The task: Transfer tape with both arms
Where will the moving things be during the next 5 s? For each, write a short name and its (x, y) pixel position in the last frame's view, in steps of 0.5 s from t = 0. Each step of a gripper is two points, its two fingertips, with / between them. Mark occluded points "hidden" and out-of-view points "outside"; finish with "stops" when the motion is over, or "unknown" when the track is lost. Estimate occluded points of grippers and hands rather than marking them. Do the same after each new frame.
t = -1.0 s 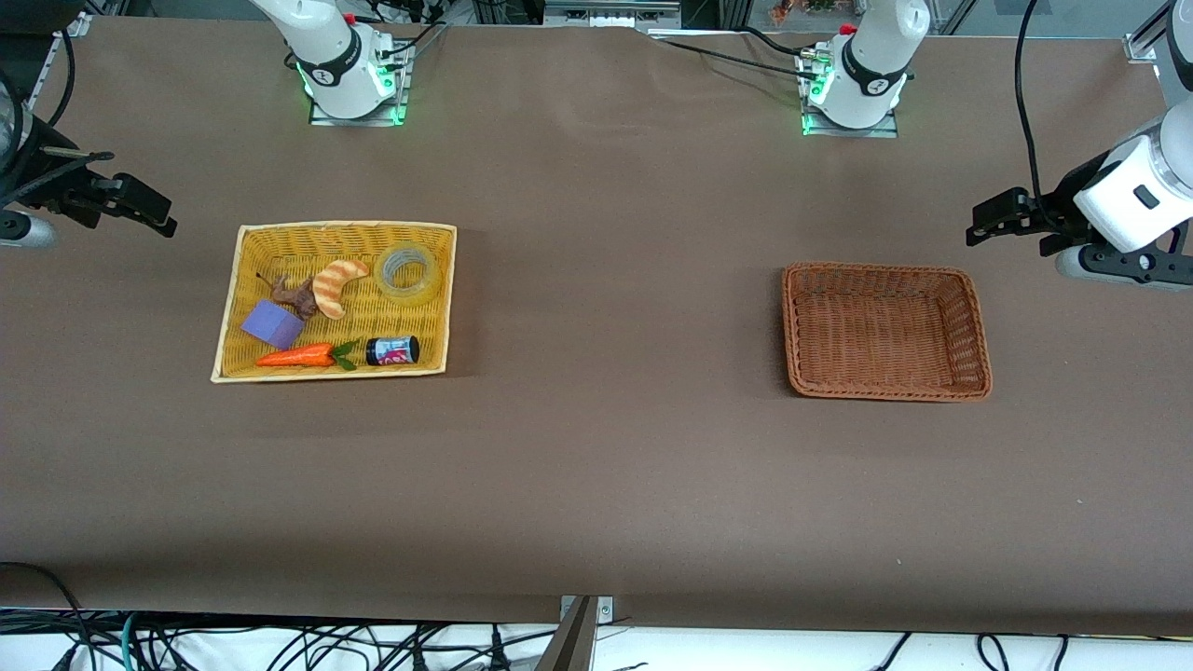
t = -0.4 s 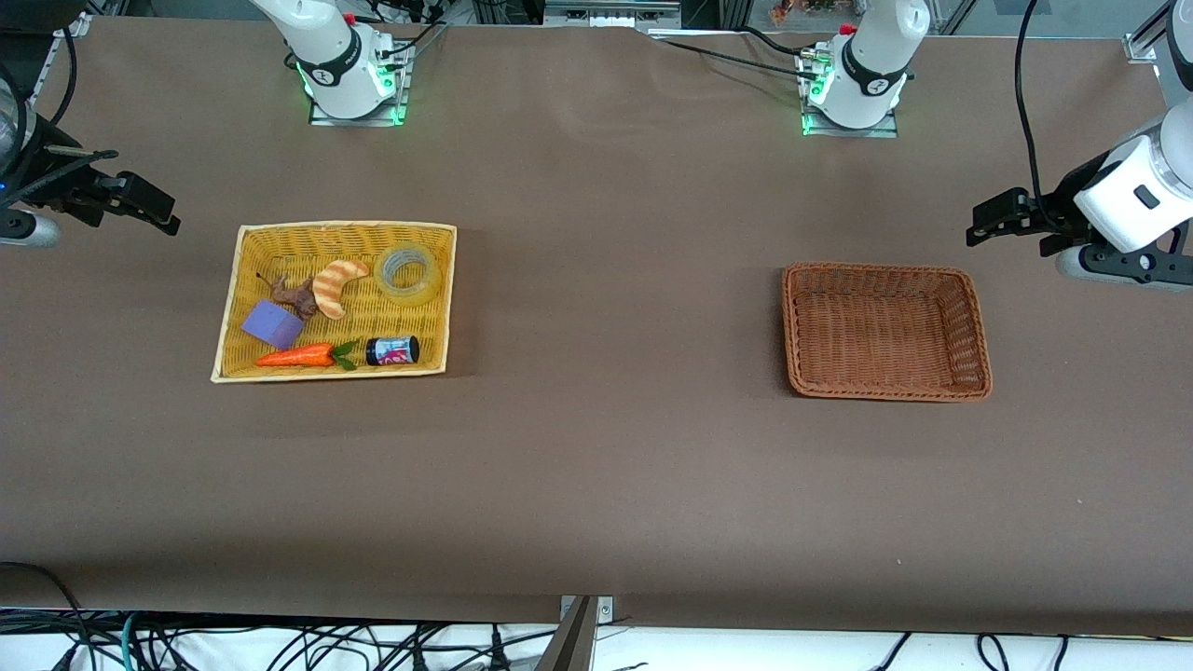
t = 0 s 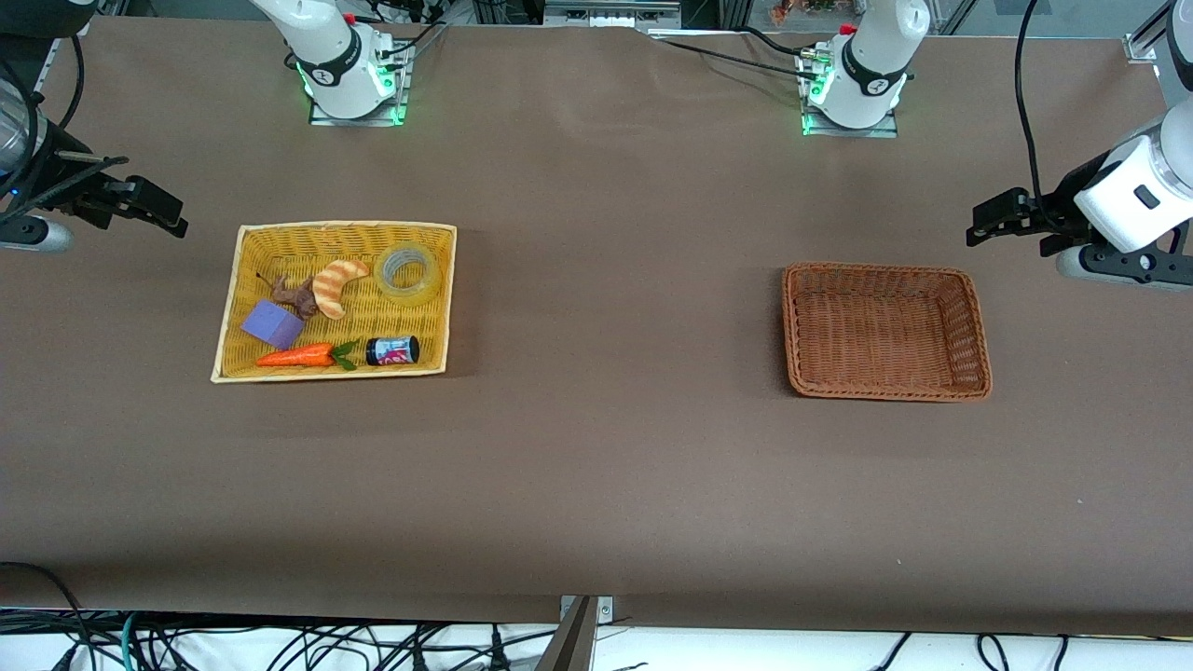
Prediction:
yellowish tape roll: (406, 272) (406, 272) (406, 272) (406, 272) (406, 272) (406, 272) (414, 282) (512, 288) (623, 293) (634, 303) (636, 304)
robot's left gripper: (970, 239)/(1038, 248) (970, 239)/(1038, 249) (971, 241)/(1039, 250) (971, 243)/(1039, 252) (971, 243)/(1039, 253) (970, 242)/(1038, 252) (969, 239)/(1036, 249) (967, 243)/(1033, 252) (948, 266)/(1011, 274) (885, 319)/(941, 325) (740, 334)/(792, 333)
robot's right gripper: (111, 223)/(181, 231) (114, 224)/(183, 233) (123, 224)/(192, 232) (207, 227)/(273, 221) (331, 280)/(383, 269) (372, 293)/(407, 283) (382, 293)/(393, 290) (390, 267)/(403, 263) (584, 289)/(596, 290) (599, 305)/(624, 309) (482, 301)/(538, 309)

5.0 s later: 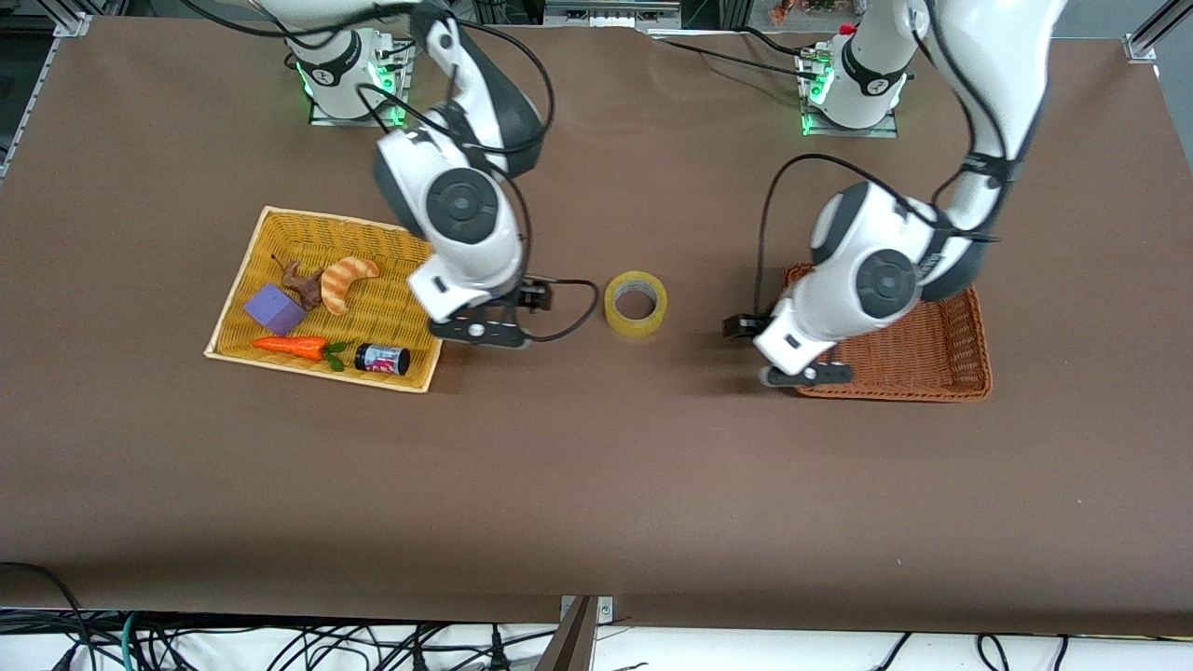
yellowish tape roll: (636, 304) (636, 304) (636, 304) (637, 304) (687, 307) (777, 314) (842, 321) (876, 328) (860, 324) (863, 332) (867, 332)
robot's left gripper: (733, 333)/(784, 332) (655, 314)/(704, 310) (641, 298)/(687, 296) (644, 294)/(683, 290) (660, 301)/(671, 299) (743, 308)/(756, 308) (896, 325)/(910, 329) (897, 337)/(909, 341) (878, 335)/(890, 339) (892, 338)/(917, 347) (923, 308)/(986, 318)
robot's right gripper: (473, 299)/(530, 308) (321, 307)/(388, 309) (114, 257)/(190, 259) (107, 224)/(180, 228) stops

